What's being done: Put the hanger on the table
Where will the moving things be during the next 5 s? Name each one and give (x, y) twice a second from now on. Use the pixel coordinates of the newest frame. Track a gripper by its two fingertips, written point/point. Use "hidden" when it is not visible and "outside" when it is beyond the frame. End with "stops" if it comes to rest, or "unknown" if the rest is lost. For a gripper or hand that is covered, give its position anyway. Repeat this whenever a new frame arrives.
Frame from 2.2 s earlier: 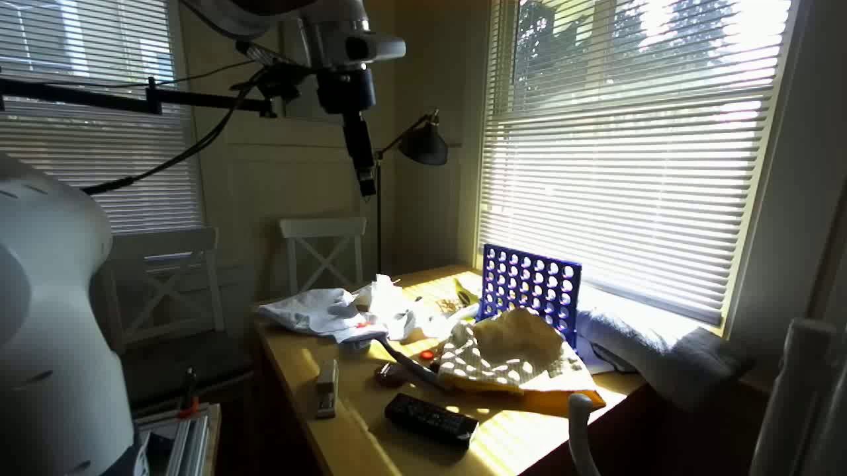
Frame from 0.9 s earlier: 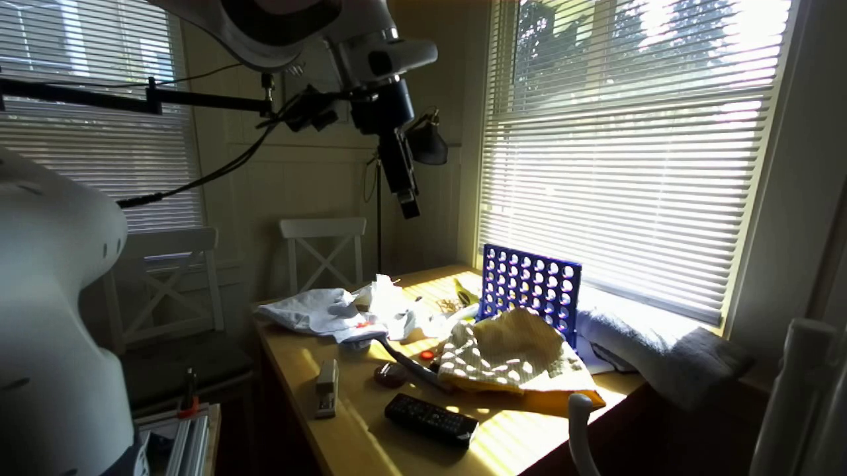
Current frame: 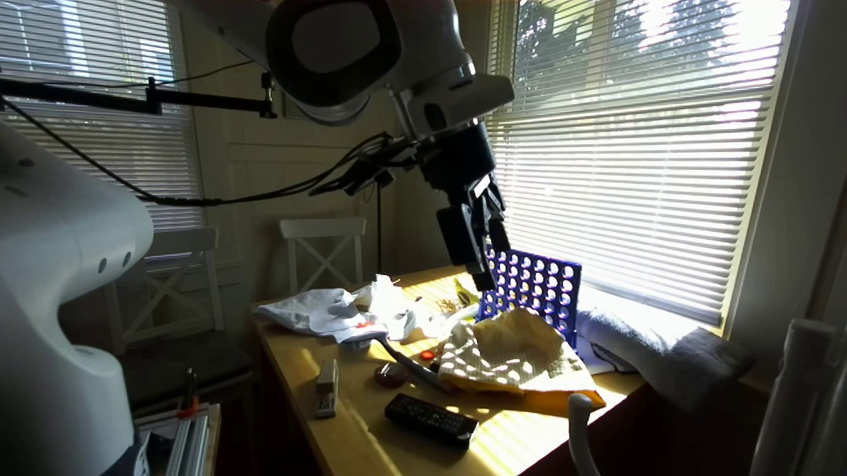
gripper: (488, 288)/(504, 252) (511, 368)/(529, 325) (520, 414)/(535, 367) (518, 408)/(528, 365) (493, 442)/(502, 402) outside/(501, 450) outside outside outside outside outside

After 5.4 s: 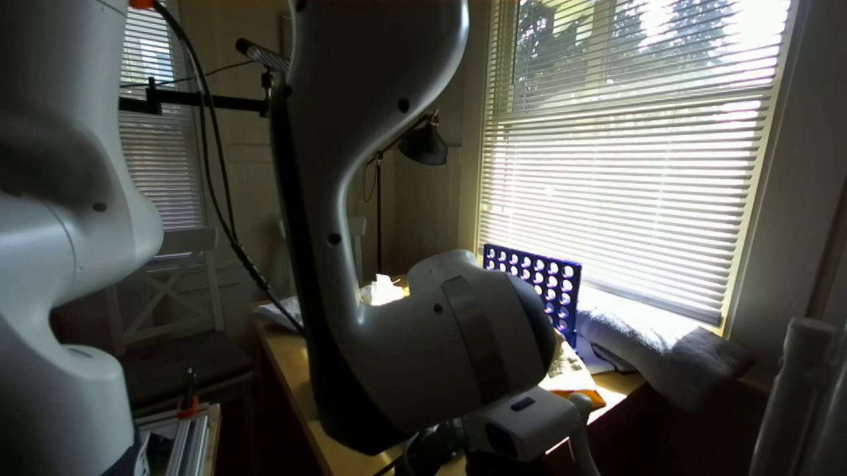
white wire hanger: hidden hidden hidden (591, 473) (569, 471) (547, 469) (543, 471) (548, 469) (551, 466) (537, 456) (519, 443)
gripper: outside outside outside outside outside outside outside outside outside outside (501, 465)/(500, 464)

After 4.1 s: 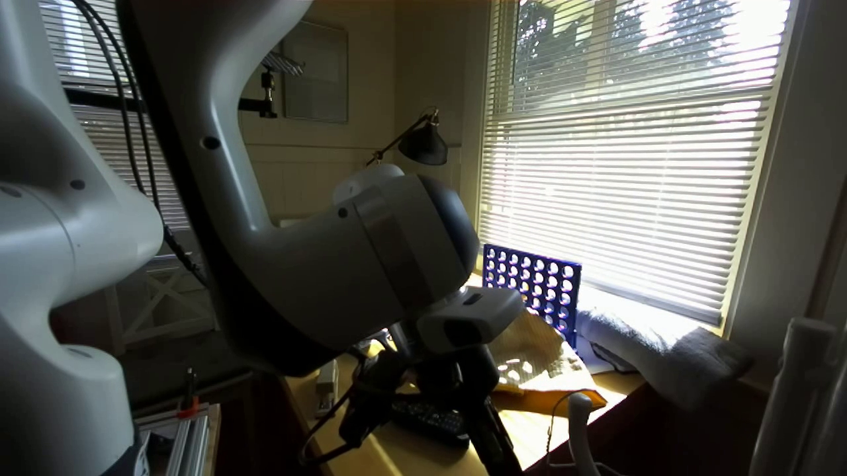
white wire hanger: (551, 465) (532, 453) (508, 439) (444, 418) (401, 393) (415, 359) (431, 341) (445, 343) (453, 348) (458, 356) (461, 384)
gripper: outside outside (494, 453)/(493, 452) (455, 407)/(454, 406) (421, 377)/(421, 377) (416, 346)/(415, 345) (439, 316)/(438, 316) (456, 317)/(448, 310) (465, 315)/(448, 299) (474, 308)/(461, 288) (487, 292)/(475, 276)

